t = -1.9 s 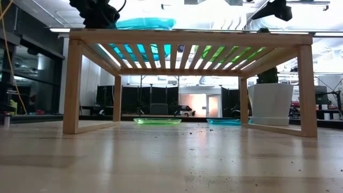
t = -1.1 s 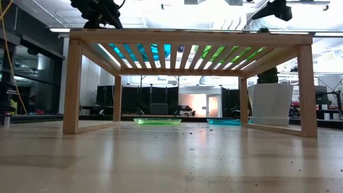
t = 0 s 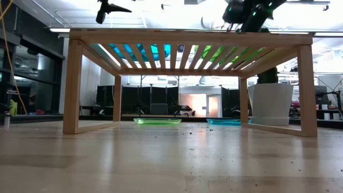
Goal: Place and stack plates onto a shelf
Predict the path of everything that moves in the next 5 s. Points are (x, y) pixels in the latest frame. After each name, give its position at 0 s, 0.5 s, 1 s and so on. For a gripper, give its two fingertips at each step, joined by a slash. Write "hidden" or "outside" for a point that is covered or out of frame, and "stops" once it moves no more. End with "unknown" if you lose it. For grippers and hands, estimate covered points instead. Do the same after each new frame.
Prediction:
translucent blue plate: (229, 122) (229, 122) (229, 122) (229, 122) (229, 122) (229, 122) (227, 121) (225, 112) (216, 85) (184, 62) (151, 39)
left gripper: (132, 12)/(130, 12) (129, 14)/(126, 17) (124, 17)/(121, 24) (125, 16)/(121, 25) (126, 15)/(123, 23) stops
right gripper: (221, 57)/(236, 64) (239, 63)/(259, 66) (250, 40)/(273, 43) (252, 69)/(271, 77) (251, 106)/(264, 118) (245, 116)/(253, 124) (245, 118)/(248, 122) (245, 108)/(248, 111) (238, 81)/(241, 84) (208, 61)/(211, 64) (178, 41)/(181, 44)

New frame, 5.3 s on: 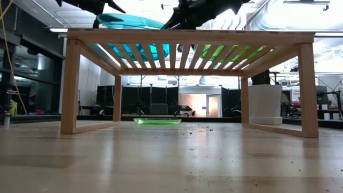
translucent blue plate: (132, 25) (140, 24) (138, 41) stops
left gripper: (126, 13)/(123, 21) (126, 13)/(123, 21) (126, 13)/(123, 22) (130, 55)/(123, 61) (134, 97)/(122, 100) (143, 109)/(134, 112) (148, 117)/(142, 118) (146, 115)/(142, 117) (144, 109)/(136, 113) (144, 109)/(133, 115) (145, 116)/(132, 120)
right gripper: (160, 29)/(163, 32) (167, 29)/(170, 33) (160, 28)/(175, 41) (183, 17)/(194, 30) (206, 6)/(213, 19) (208, 9)/(214, 21) stops

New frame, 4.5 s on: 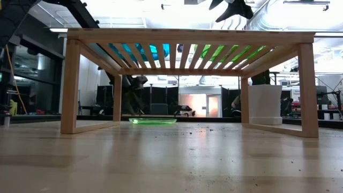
translucent green plate: (153, 121) (153, 121) (156, 114) (157, 96) (159, 40) (205, 5) (234, 20) (233, 29) (231, 38) (230, 46) (230, 46)
left gripper: (144, 109)/(133, 115) (145, 116)/(132, 120) (144, 111)/(137, 114) (142, 96)/(139, 98) (144, 43)/(141, 46) (185, 8)/(183, 10) (205, 28)/(203, 30) (183, 18)/(182, 19) (160, 8)/(162, 9) (139, 1)/(142, 2) (124, 9)/(125, 10)
right gripper: (209, 10)/(215, 21) (209, 10)/(215, 21) (209, 10)/(215, 21) (209, 9)/(215, 21) (209, 9)/(215, 21) outside (236, 0)/(242, 2) (236, 0)/(242, 2) (236, 0)/(242, 3) (239, 1)/(245, 4) (253, 7)/(257, 10)

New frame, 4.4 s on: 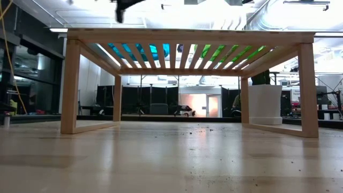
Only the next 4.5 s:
left gripper: (143, 0)/(145, 1) (127, 7)/(128, 9) (111, 15)/(112, 17) (99, 21)/(98, 24) (100, 26)/(99, 28) (81, 32)/(80, 34) (76, 39)/(75, 42) stops
right gripper: (236, 0)/(242, 3) (250, 6)/(255, 9) (265, 12)/(267, 14) (279, 25)/(280, 27) (295, 65)/(297, 68) (292, 64)/(294, 67) stops

